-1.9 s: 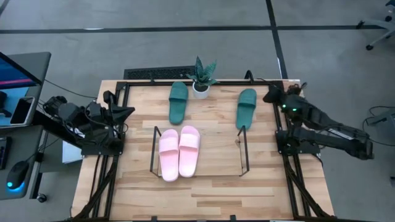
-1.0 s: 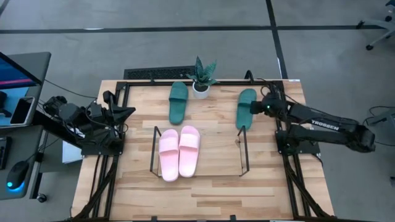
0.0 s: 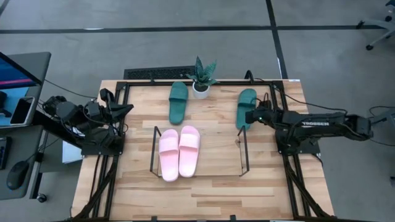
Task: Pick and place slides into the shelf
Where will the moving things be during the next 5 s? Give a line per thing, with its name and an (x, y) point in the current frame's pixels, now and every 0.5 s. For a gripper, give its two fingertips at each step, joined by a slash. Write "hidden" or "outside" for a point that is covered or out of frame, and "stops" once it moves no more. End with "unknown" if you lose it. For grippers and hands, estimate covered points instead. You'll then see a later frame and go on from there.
green slide sandal: (246, 109) (246, 109) (248, 108) (250, 107) (253, 100) (257, 88) (260, 78) (255, 81) (250, 84) (245, 87) (241, 90)
robot's left gripper: (134, 107)/(134, 107) (134, 107)/(134, 107) (135, 107)/(135, 107) (135, 108)/(135, 108) (135, 108)/(135, 108) (143, 111)/(143, 111) (161, 107)/(161, 107) (182, 98)/(182, 99) (209, 89)/(208, 94) (217, 75)/(216, 80) (217, 73)/(215, 78)
robot's right gripper: (251, 111)/(258, 110) (250, 108)/(254, 107) (251, 108)/(251, 108) (256, 106)/(256, 106) (260, 99)/(260, 99) (265, 86)/(265, 86) (270, 76)/(270, 76) (264, 78)/(264, 78) (259, 81)/(259, 81) (253, 86)/(253, 86) (251, 87)/(251, 87)

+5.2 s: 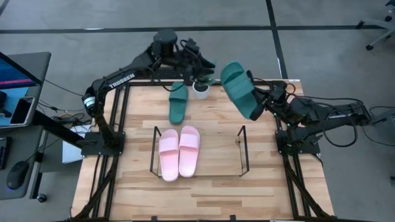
green slide sandal: (239, 91) (238, 92) (237, 92) (235, 92) (232, 92) (231, 92) (231, 92) (229, 91) (226, 91) (219, 101) (211, 115)
robot's left gripper: (215, 66)/(214, 72) (215, 62)/(215, 68) (219, 68)/(218, 75) (222, 72)/(221, 78) (223, 74)/(223, 76) (223, 74)/(223, 75) (223, 74)/(223, 76) (222, 73)/(222, 74) (220, 70)/(221, 71) (215, 77)/(215, 78) (211, 94)/(211, 95)
robot's right gripper: (250, 87)/(250, 87) (249, 88)/(249, 88) (246, 88)/(246, 88) (244, 89)/(244, 89) (243, 89)/(243, 89) (242, 90)/(243, 89) (242, 92)/(248, 86) (240, 97)/(246, 88) (244, 106)/(250, 97) (266, 99)/(271, 93) (277, 92)/(282, 87)

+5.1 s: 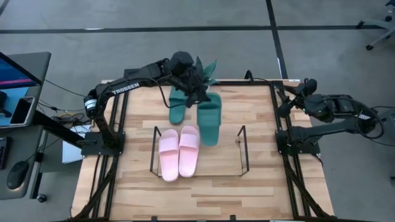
green slide sandal: (209, 119) (213, 135) (215, 140) (218, 144) (216, 145) (214, 147) (211, 148) stops
robot's left gripper: (211, 100)/(211, 100) (214, 115)/(214, 115) (220, 124)/(220, 125) (222, 122)/(222, 123) (218, 125)/(219, 125) (217, 128)/(217, 128) (214, 126)/(214, 126) (213, 125)/(213, 126) (210, 124)/(211, 127) stops
robot's right gripper: (277, 92)/(283, 87) (277, 92)/(283, 87) (278, 95)/(283, 90) (277, 96)/(283, 91) (278, 99)/(283, 94) stops

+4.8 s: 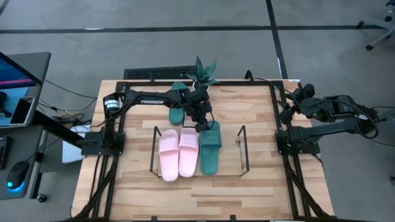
robot's left gripper: (209, 124)/(210, 130) (210, 123)/(211, 129) (206, 121)/(207, 127) (206, 111)/(207, 117) (185, 102)/(186, 110) (171, 104)/(174, 111) (167, 87)/(170, 95) (173, 97)/(175, 105) (176, 99)/(178, 106) (168, 95)/(170, 102) (170, 95)/(172, 102)

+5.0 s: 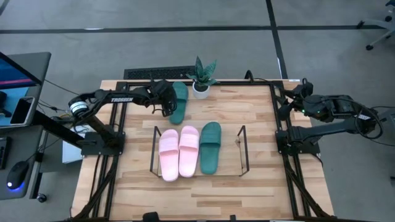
green slide sandal: (178, 102) (178, 102) (178, 102) (175, 104) (169, 104) (162, 91) (163, 83) (178, 82) (196, 85) (208, 90) (215, 94)
robot's left gripper: (170, 95)/(172, 102) (172, 92)/(175, 99) (172, 94)/(173, 99) (173, 97)/(173, 97) (170, 93)/(170, 93) (160, 81)/(160, 81) (152, 64)/(152, 64) (162, 57)/(162, 57) (200, 72)/(200, 72) (216, 77)/(216, 77) (217, 78)/(217, 78)
robot's right gripper: (274, 96)/(280, 91) (274, 96)/(280, 91) (274, 96)/(280, 91) (274, 96)/(279, 92) (275, 96)/(279, 92) (274, 97)/(278, 93) (274, 92)/(279, 88) (273, 83)/(278, 80) (274, 74)/(279, 71) (267, 75)/(271, 73) (245, 79)/(248, 80)

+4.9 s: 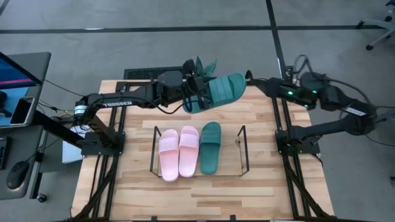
green slide sandal: (215, 94) (214, 93) (213, 92) (214, 93) (228, 82) (247, 72) (249, 79) (237, 93) (229, 108) (233, 122) (238, 136)
robot's left gripper: (217, 78)/(217, 78) (216, 79)/(216, 79) (215, 76)/(215, 76) (215, 76)/(215, 76) (215, 78)/(216, 80) (195, 64)/(196, 67) (174, 67)/(175, 69) (173, 73)/(174, 75) (166, 75)/(167, 77) (155, 72)/(156, 74) (158, 76)/(159, 78)
robot's right gripper: (251, 80)/(254, 81) (235, 78)/(238, 79) (236, 79)/(237, 79) (237, 82)/(238, 82) (253, 74)/(254, 74) (276, 53)/(277, 52) (263, 57)/(263, 56) (242, 65)/(243, 65) (233, 83)/(233, 83) (236, 98)/(236, 98) (235, 111)/(235, 110)

